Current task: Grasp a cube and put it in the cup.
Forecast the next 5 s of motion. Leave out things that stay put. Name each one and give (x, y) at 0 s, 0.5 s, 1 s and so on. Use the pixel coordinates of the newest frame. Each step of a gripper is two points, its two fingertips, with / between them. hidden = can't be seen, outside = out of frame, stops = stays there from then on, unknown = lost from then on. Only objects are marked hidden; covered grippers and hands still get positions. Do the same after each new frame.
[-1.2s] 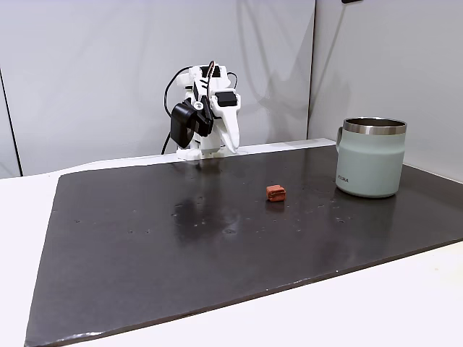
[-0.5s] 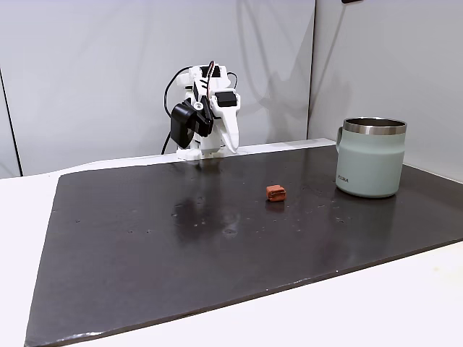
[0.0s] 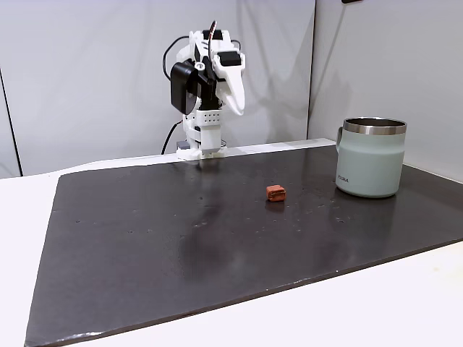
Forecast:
small red-orange cube: (276, 193) (276, 193) (276, 193) (276, 193) (276, 193) (276, 193) (276, 193) (275, 193) (275, 192) (281, 164) (289, 129)
gripper: (241, 116)/(241, 116) (257, 109)/(257, 109) (284, 127)/(284, 127) (281, 148)/(281, 148) (279, 151)/(281, 151) (275, 161)/(278, 164) (268, 179)/(269, 188) (274, 189)/(277, 200) (274, 195)/(278, 206) (274, 193)/(275, 196) (290, 154)/(291, 155)

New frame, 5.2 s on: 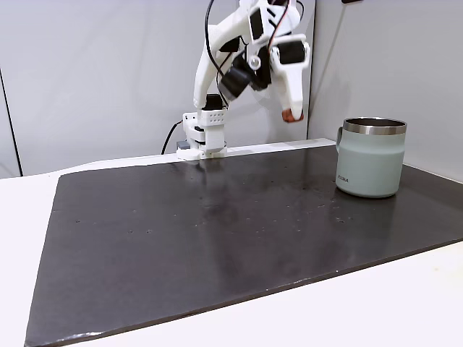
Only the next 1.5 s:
small red-orange cube: (292, 115) (318, 90) (342, 82) (367, 99)
gripper: (294, 124)/(296, 123) (297, 91)/(299, 88) (347, 85)/(352, 81) (371, 108)/(376, 105)

